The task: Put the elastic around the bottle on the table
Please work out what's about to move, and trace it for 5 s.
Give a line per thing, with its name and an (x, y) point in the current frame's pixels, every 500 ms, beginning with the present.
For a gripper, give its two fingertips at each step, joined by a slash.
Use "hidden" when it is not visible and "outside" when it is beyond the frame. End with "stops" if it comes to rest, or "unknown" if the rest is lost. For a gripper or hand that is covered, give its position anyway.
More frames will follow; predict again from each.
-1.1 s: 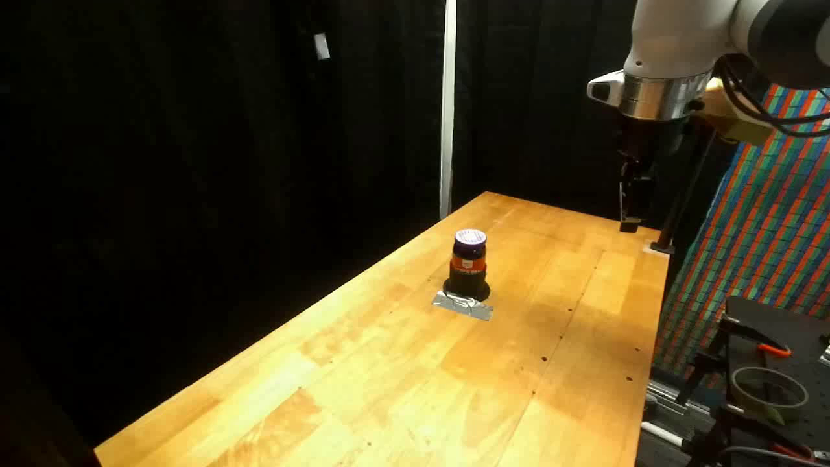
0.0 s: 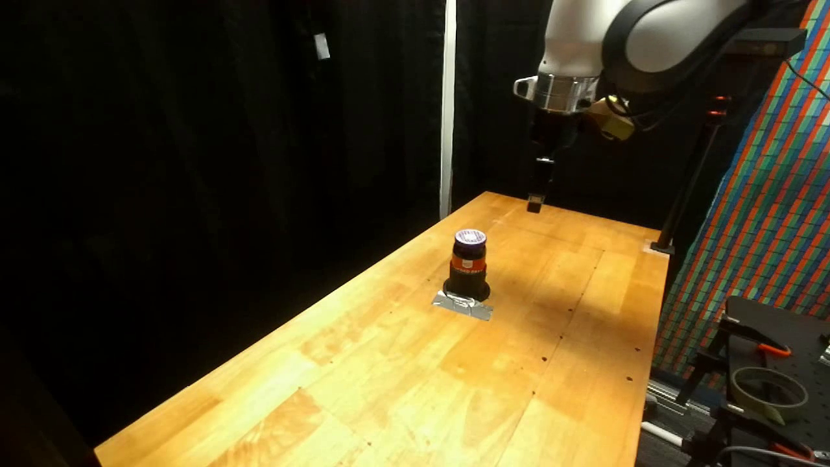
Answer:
white elastic band: (537, 198) (482, 213) (455, 222) (455, 228) (456, 234) (460, 235) (467, 237) (480, 244) (481, 250) stops
gripper: (540, 189)/(534, 210) (488, 211)/(478, 225) (462, 217)/(451, 230) (462, 224)/(451, 236) (465, 233)/(454, 245) (470, 241)/(460, 254) (476, 238)/(465, 253) (494, 246)/(483, 263) (495, 253)/(483, 270) (498, 265)/(493, 272) (517, 271)/(513, 276)

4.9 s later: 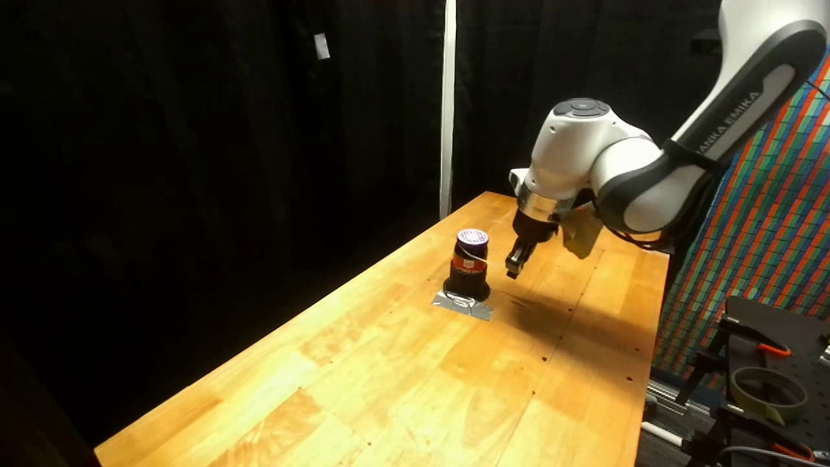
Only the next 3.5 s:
white elastic band: (485, 256) (484, 252) (486, 253) (488, 255) (484, 254) (474, 251) stops
gripper: (513, 272)/(511, 276) (514, 258)/(511, 263) (510, 257)/(507, 261) (517, 266)/(514, 271) (519, 270)/(516, 276) (527, 241)/(522, 245) (538, 222)/(533, 225) (525, 165)/(520, 168)

